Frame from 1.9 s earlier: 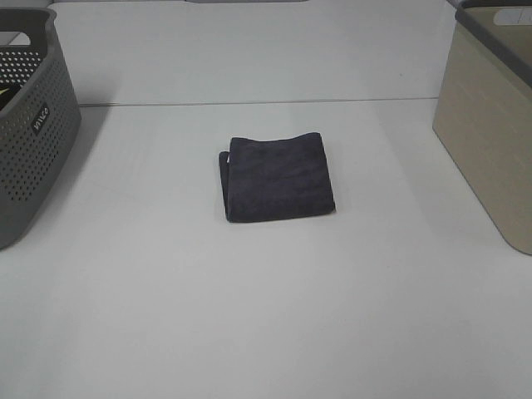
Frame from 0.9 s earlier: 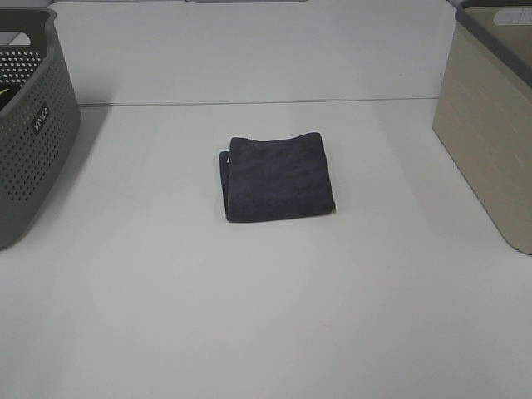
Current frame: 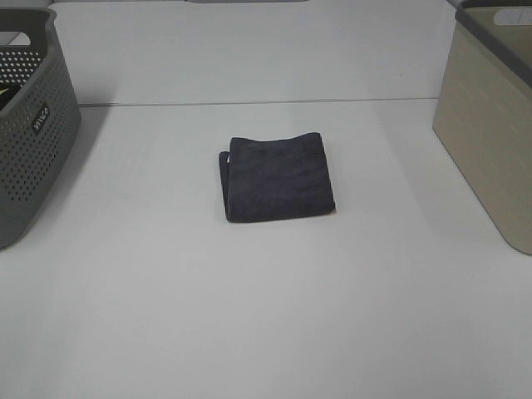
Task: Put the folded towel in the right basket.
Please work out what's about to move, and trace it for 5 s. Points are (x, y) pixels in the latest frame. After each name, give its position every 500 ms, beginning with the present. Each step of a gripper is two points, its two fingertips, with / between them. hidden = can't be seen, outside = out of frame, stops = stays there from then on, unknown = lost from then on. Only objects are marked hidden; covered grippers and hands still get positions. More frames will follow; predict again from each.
dark folded towel: (278, 178) (278, 178) (278, 178) (278, 178) (278, 178) (278, 178) (278, 178) (278, 178) (278, 178) (278, 178) (266, 178)
black robot gripper: outside outside outside outside outside outside (377, 15)/(425, 19) (336, 79)/(381, 88) (303, 141)/(343, 153) (298, 164)/(334, 173) (296, 174)/(311, 177)

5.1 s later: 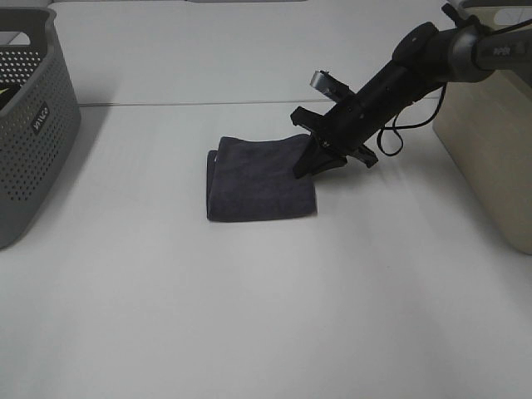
dark folded towel: (262, 179) (308, 136) (377, 27) (518, 23) hidden hidden hidden hidden hidden hidden hidden
black robot gripper: (296, 175)/(303, 176) (312, 104)/(318, 106) outside outside outside outside outside outside outside outside outside

